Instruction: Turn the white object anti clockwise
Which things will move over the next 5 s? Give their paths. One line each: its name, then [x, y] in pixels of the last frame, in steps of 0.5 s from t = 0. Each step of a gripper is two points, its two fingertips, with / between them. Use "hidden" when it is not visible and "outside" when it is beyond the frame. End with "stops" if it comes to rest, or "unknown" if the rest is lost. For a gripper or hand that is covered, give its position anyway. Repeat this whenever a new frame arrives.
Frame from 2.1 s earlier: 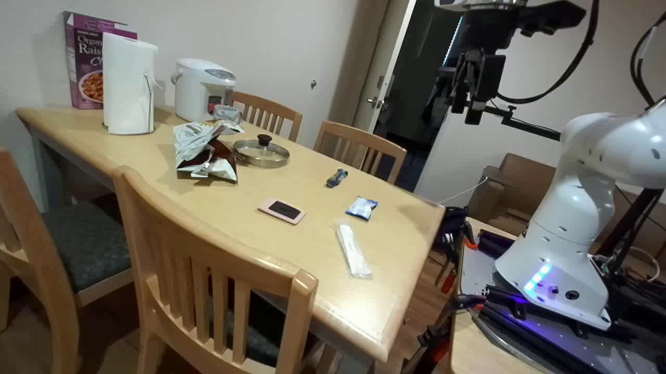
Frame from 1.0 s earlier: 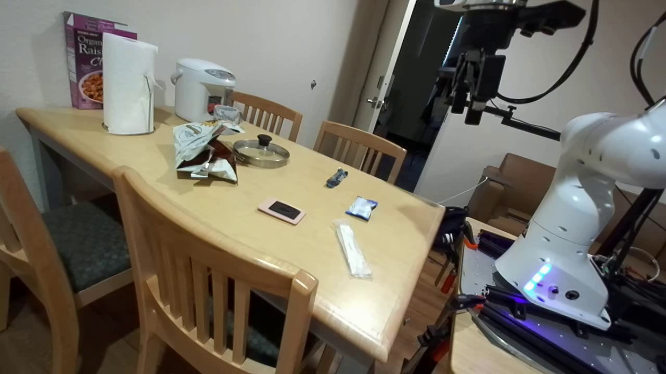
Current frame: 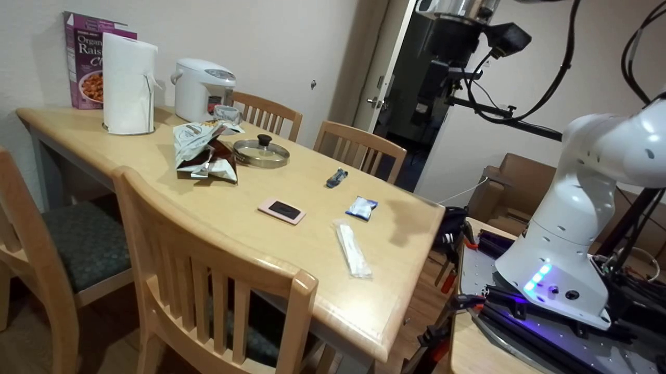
gripper: [420, 118]/[415, 125] [399, 130]/[375, 129] [362, 146]/[325, 135] [365, 150]/[328, 143] [381, 161]/[345, 160] [386, 189]/[349, 188] [391, 202]/[354, 201] [391, 202]/[355, 202] [386, 198]/[350, 199] [379, 217]/[344, 222] [368, 229]/[334, 234]

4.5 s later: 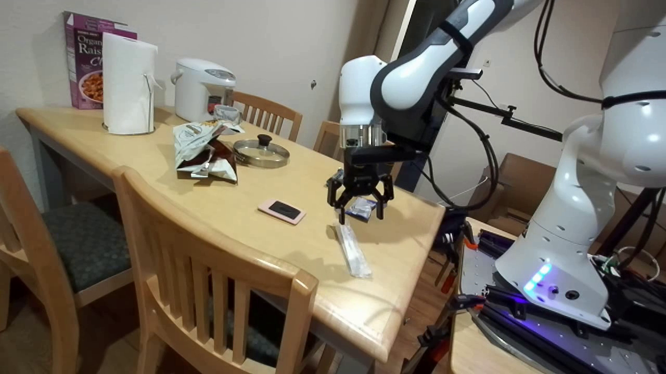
white plastic-wrapped cutlery packet: [353, 249] [353, 249] [353, 249] [353, 249] [353, 249] [350, 249] [350, 247] [354, 241] [359, 222] [367, 198] [372, 179]
gripper: [379, 218]/[344, 223] [367, 230]/[333, 234] [363, 244]/[329, 247] [364, 244]/[329, 247] [368, 252]/[333, 254] [365, 258]/[334, 257] [356, 261]/[342, 260] [353, 259]/[351, 258] [357, 236]/[357, 236] [366, 215]/[366, 215] [376, 194]/[376, 194]

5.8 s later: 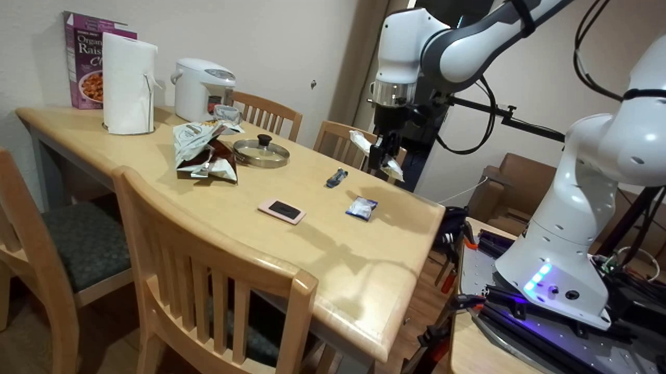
white plastic-wrapped cutlery packet: [377, 156] [373, 160] [367, 168] [359, 174] [350, 189] [337, 198] [331, 206] [330, 215] [326, 222] stops
gripper: [383, 173]/[383, 173] [381, 176]/[381, 176] [377, 185]/[377, 185] [369, 190]/[369, 190] [360, 204]/[360, 204] [342, 215]/[342, 215] [336, 223]/[336, 223] [336, 230]/[336, 230] [334, 237]/[334, 237] [335, 232]/[330, 241] [339, 225]/[326, 242]

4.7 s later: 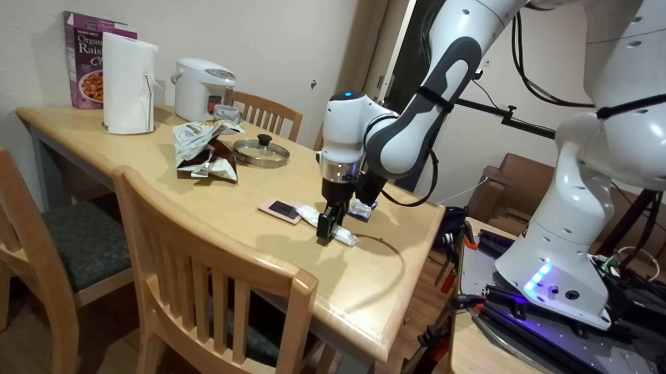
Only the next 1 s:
gripper: [337, 230]/[328, 242] [340, 223]/[325, 241] [340, 202]/[323, 218]

